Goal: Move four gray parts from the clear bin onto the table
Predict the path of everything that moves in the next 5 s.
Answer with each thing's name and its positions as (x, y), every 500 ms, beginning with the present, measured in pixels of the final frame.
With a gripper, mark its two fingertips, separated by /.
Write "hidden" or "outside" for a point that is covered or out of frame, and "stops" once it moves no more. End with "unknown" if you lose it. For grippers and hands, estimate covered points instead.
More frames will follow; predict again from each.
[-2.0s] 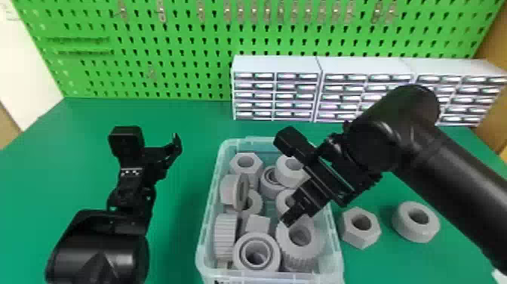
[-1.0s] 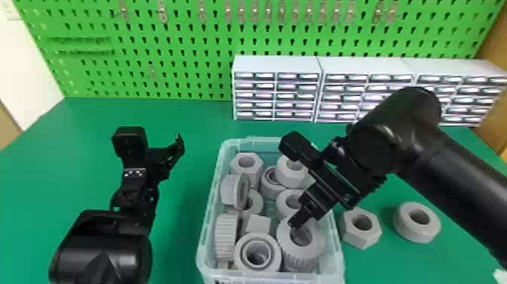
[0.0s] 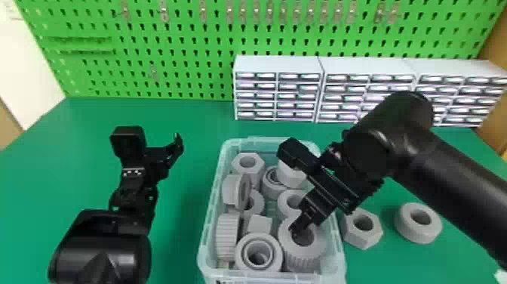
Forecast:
gray ribbed gear: (302, 244) (301, 244) (298, 241) (295, 237) (290, 223) (284, 204) (286, 175) (299, 153) (319, 140) (343, 135) (364, 139)
gray ribbed gear: (228, 236) (228, 236) (228, 231) (228, 226) stops
gray flange nut: (236, 191) (236, 191) (242, 189) (246, 187) stops
gray hex nut: (258, 231) (258, 231) (258, 229) (257, 227) (256, 226) (257, 225) (269, 230) stops
gray ring: (247, 206) (247, 206) (253, 205) (257, 205) stops
robot's right gripper: (295, 232)/(310, 217) (298, 234)/(309, 223) (299, 232)/(305, 225) (298, 224)/(305, 217) (294, 211)/(301, 205) (286, 194)/(294, 188) (290, 163)/(298, 158) (303, 139)/(312, 135) (324, 129)/(333, 125) (353, 124)/(362, 122) (373, 126)/(383, 125)

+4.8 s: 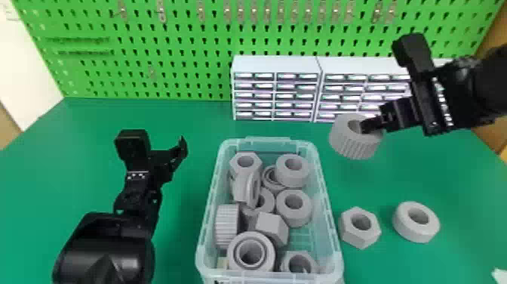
gray ribbed gear: (355, 136) (378, 143) (393, 157) (393, 176) (388, 179) (379, 179) (374, 188) (371, 194) (373, 198) (370, 202) (370, 202)
robot's right gripper: (365, 127)/(374, 125) (391, 126)/(402, 125) (404, 148)/(415, 148) (403, 174)/(414, 175) (399, 175)/(409, 176) (385, 171)/(394, 172) (382, 183)/(391, 183) (379, 188)/(388, 187) (381, 192)/(390, 191) (377, 197)/(390, 195) (374, 198)/(395, 196)

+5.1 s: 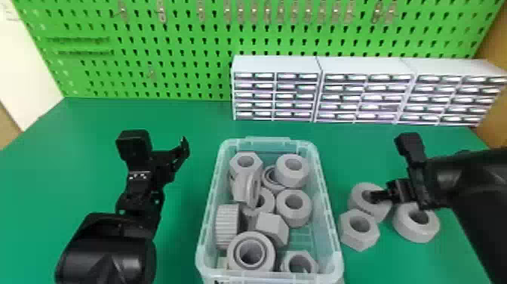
robot's left gripper: (145, 140)/(185, 139) (145, 141)/(184, 140) (145, 141)/(184, 140) (144, 142)/(183, 140) (145, 141)/(184, 140) (146, 140)/(185, 139) (148, 139)/(187, 138) (150, 138)/(189, 138) (156, 136)/(194, 136) stops
robot's right gripper: (373, 197)/(393, 195) (369, 177)/(390, 174) (356, 154)/(376, 151) (342, 133)/(363, 127) (326, 118)/(346, 111) (313, 124)/(331, 116) (301, 133)/(318, 126) (288, 145)/(305, 136) (287, 152)/(303, 143) (284, 154)/(300, 145) (277, 165)/(292, 156)

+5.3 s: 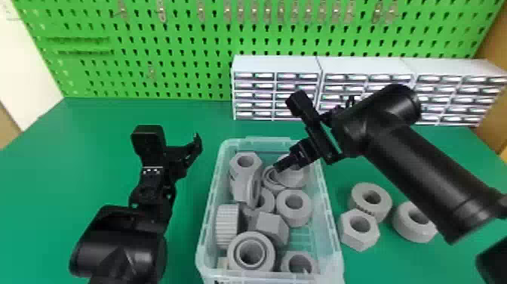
gray round spacer: (292, 171) (292, 171) (292, 171) (292, 171) (291, 172) (291, 173) (294, 177) (295, 178) (294, 171) (288, 165) (282, 159)
robot's right gripper: (276, 167)/(291, 157) (277, 169)/(293, 160) (279, 170)/(294, 161) (278, 175)/(293, 165) (277, 179)/(292, 170) (279, 182)/(292, 174) (286, 185)/(292, 182) (288, 184)/(293, 181) (285, 175)/(290, 171) (277, 171)/(283, 167) (269, 164)/(275, 160)

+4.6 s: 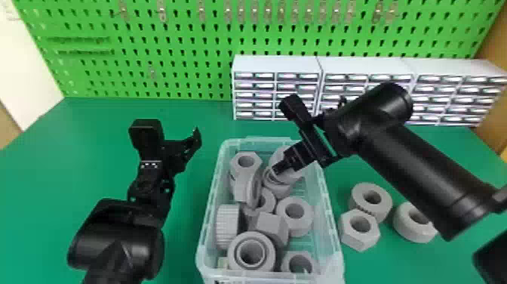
gray round spacer: (287, 164) (281, 158) (289, 146) (299, 135) (314, 131) (331, 127) (353, 126) (377, 130) (401, 138) (421, 147) (434, 161)
robot's left gripper: (159, 128)/(197, 129) (158, 128)/(196, 129) (156, 131)/(195, 131) (156, 133)/(194, 133) (156, 137)/(194, 137) (157, 140)/(195, 141) (157, 140)/(195, 141) (159, 141)/(197, 143) (161, 141)/(199, 142) stops
robot's right gripper: (275, 169)/(281, 166) (268, 163)/(274, 159) (273, 153)/(279, 149) (282, 140)/(288, 136) (294, 136)/(301, 133) (315, 131)/(322, 128) (335, 129)/(343, 126) (358, 131)/(366, 129) (385, 138)/(393, 137) (404, 145)/(412, 145) (415, 159)/(424, 159)

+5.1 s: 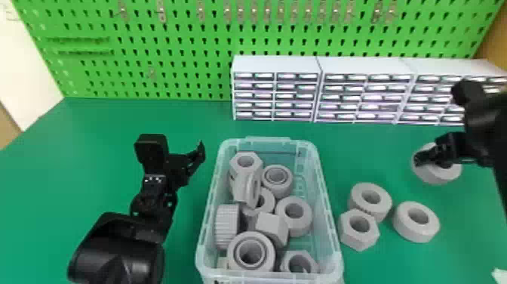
gray round spacer: (436, 164) (440, 169) (448, 178) (455, 193) (461, 206) (466, 217) (471, 226) (466, 230) (461, 235) stops
robot's right gripper: (418, 161)/(426, 161) (422, 168)/(431, 168) (429, 174)/(437, 175) (437, 191)/(446, 191) (441, 204)/(450, 205) (447, 214)/(456, 215) (451, 223)/(461, 224) (447, 226)/(458, 228) (437, 225)/(462, 228) (422, 202)/(446, 203) (410, 164)/(432, 163)

